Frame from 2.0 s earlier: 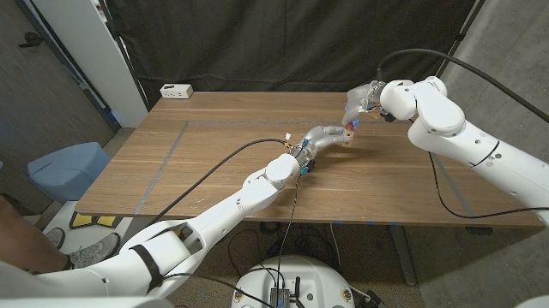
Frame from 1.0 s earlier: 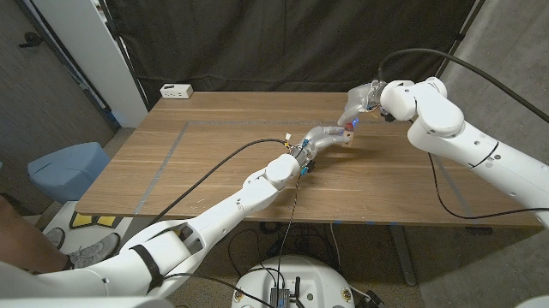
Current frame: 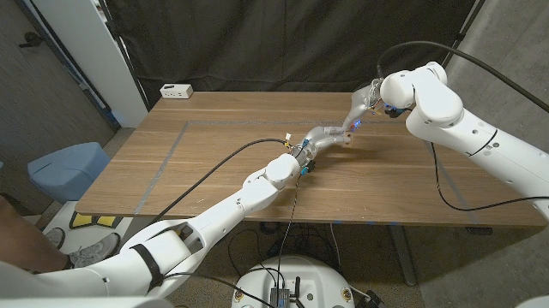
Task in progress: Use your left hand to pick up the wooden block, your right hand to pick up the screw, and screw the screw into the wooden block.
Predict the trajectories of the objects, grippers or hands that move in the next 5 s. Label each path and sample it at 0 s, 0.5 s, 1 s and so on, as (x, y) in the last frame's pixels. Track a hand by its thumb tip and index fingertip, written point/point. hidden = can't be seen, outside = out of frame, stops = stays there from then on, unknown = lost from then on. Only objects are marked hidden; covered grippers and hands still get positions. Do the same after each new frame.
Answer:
right hand: (355, 126)/(344, 129) (353, 125)/(347, 131) (351, 124)/(350, 130) (349, 121)/(352, 128) (349, 121)/(353, 127) (348, 122)/(354, 127) (348, 122)/(354, 127) stops

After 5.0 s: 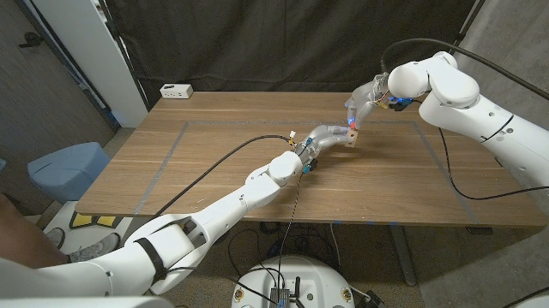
right hand: (351, 121)/(358, 128) (351, 122)/(358, 129) (351, 123)/(358, 129) (351, 123)/(357, 129) (352, 123)/(355, 130) (354, 124)/(353, 130) (356, 124)/(350, 129) (357, 125)/(347, 127) (357, 125)/(346, 124) (358, 124)/(346, 122) (359, 119)/(346, 117)

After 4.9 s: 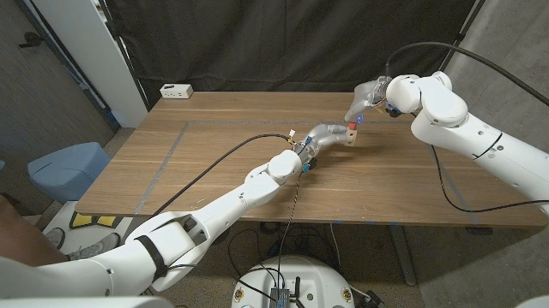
wooden block with holes: (350, 138) (349, 133) (349, 128) (349, 125) (350, 125) (349, 124) stops
red screw: (352, 127) (351, 123) (350, 119) (351, 115) (351, 115) (351, 115) stops
left hand: (347, 138)/(347, 130) (346, 135)/(346, 126) (346, 131)/(346, 122) (346, 127)/(346, 119) (346, 127)/(346, 119) (345, 127)/(346, 118) stops
right hand: (359, 121)/(346, 119) (361, 114)/(348, 111) (364, 107)/(352, 104) (367, 103)/(358, 99) (369, 101)/(362, 95) (370, 98)/(365, 91) (371, 98)/(367, 90) (370, 98)/(369, 90) (368, 98)/(368, 91) (364, 98)/(366, 92) (360, 100)/(364, 93)

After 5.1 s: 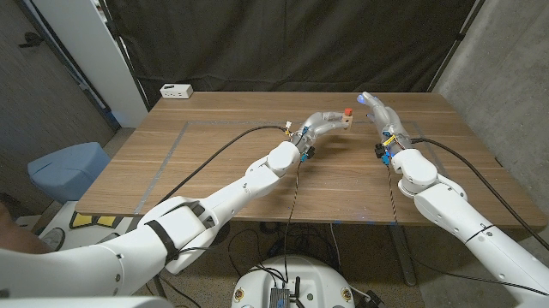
right hand: (359, 100)/(364, 93) (357, 103)/(361, 96) (356, 106)/(361, 99) (355, 109)/(361, 101) (353, 111)/(359, 104) stops

